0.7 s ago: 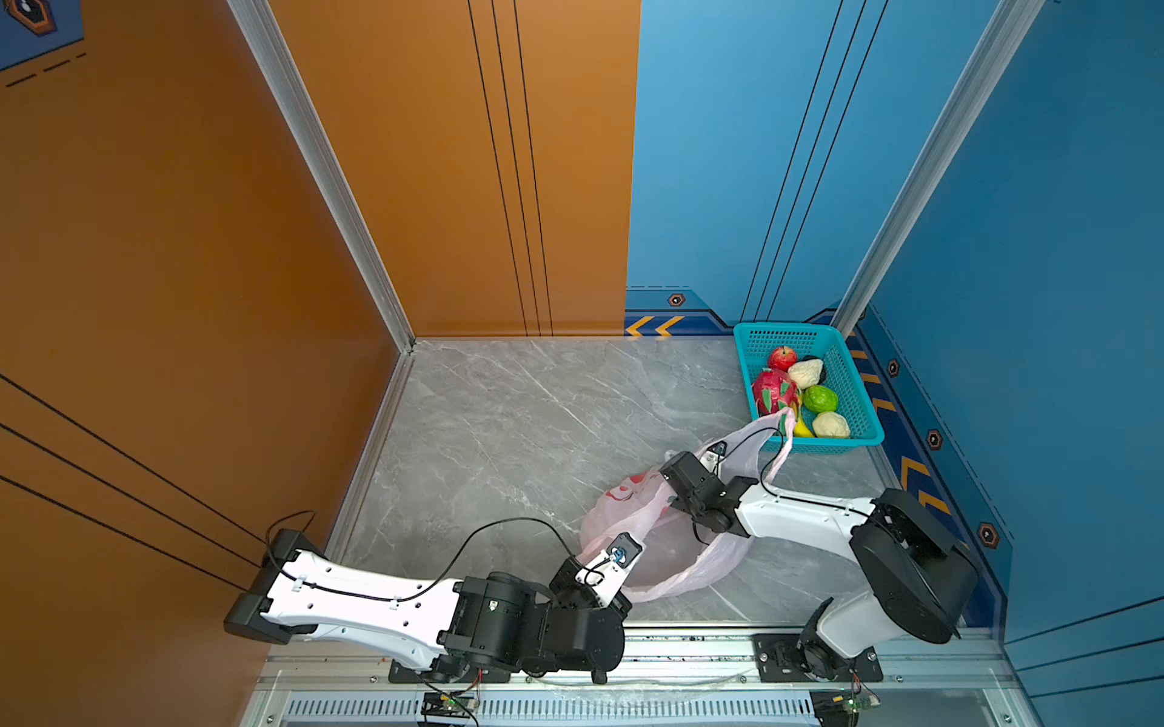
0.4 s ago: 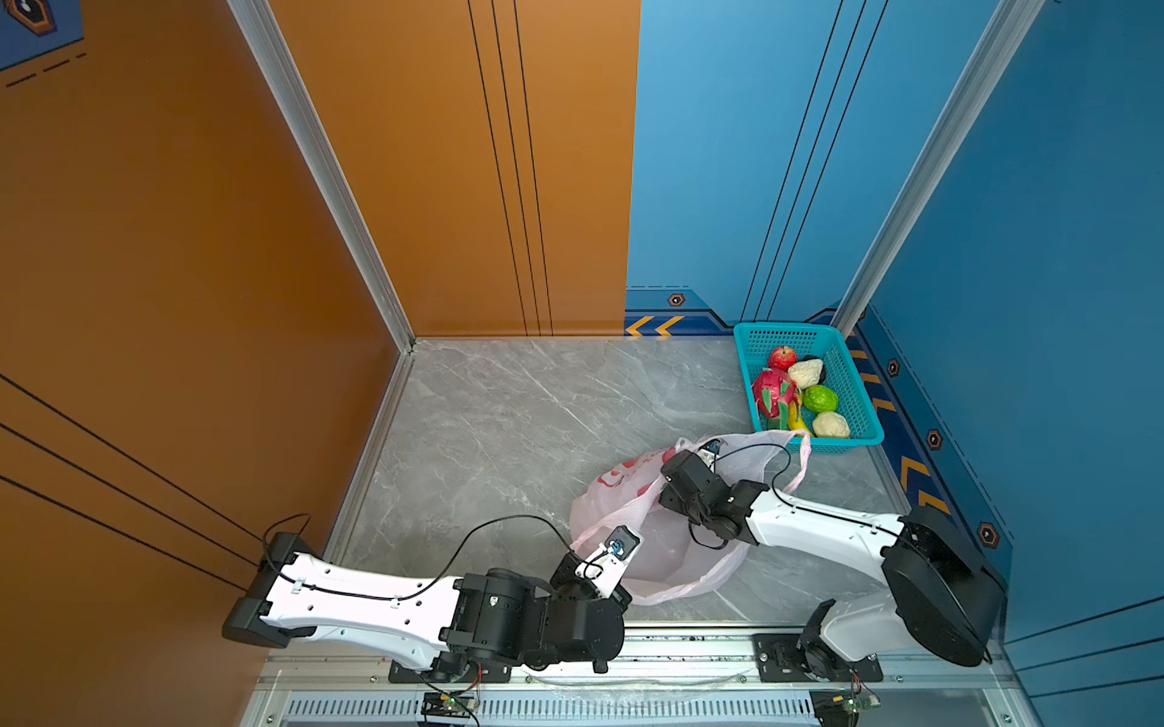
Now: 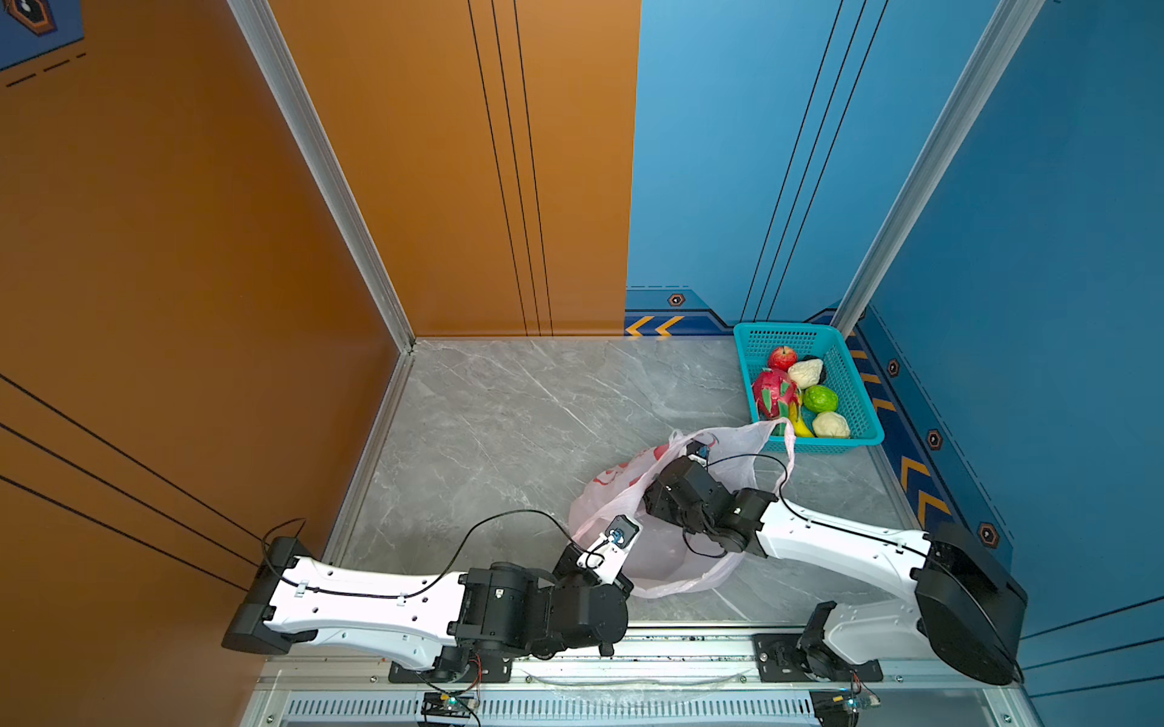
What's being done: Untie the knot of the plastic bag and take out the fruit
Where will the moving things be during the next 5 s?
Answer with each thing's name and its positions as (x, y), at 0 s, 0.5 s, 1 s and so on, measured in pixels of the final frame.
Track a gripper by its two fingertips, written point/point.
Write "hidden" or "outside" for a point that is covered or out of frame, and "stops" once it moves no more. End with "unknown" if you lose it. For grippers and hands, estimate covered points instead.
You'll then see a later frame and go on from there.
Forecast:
pink plastic bag: (673, 511) (669, 504) (664, 502) (661, 502) (659, 503) (657, 503) (655, 498) (654, 481) (663, 441) (671, 425) (672, 423)
dark green avocado: hidden (653, 494) (693, 447) (769, 402) (807, 399) (809, 416) (806, 423) stops
robot's left gripper: (623, 551)/(624, 552) (607, 534)/(608, 535) (595, 528)/(596, 529) (584, 524)/(585, 525) (579, 520)/(580, 520) (577, 521)/(578, 521) (574, 516)/(575, 516) (568, 483)/(569, 483) (581, 440)/(582, 441) (596, 421)/(601, 423) (576, 421)/(612, 432)
robot's right gripper: (646, 494)/(667, 503) (640, 509)/(663, 515) (667, 461)/(690, 470) (766, 396)/(785, 414) (800, 392)/(817, 410) (802, 403)/(824, 423) (803, 396)/(831, 420) (780, 436)/(812, 461) (759, 500)/(792, 524) stops

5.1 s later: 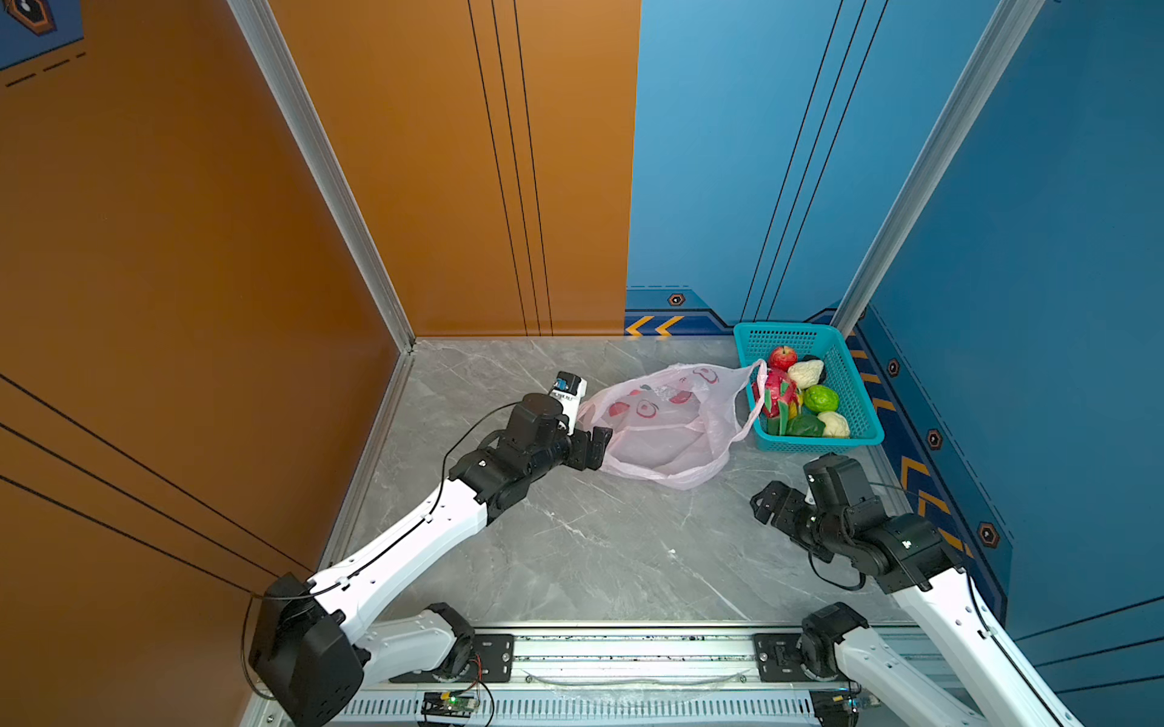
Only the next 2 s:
robot's left gripper: (572, 421)/(611, 433) (507, 450)/(554, 460) (464, 441)/(512, 443) stops
robot's right gripper: (752, 502)/(792, 528) (760, 475)/(809, 491) (763, 447)/(810, 455) (756, 440)/(800, 445) (745, 442)/(787, 444)

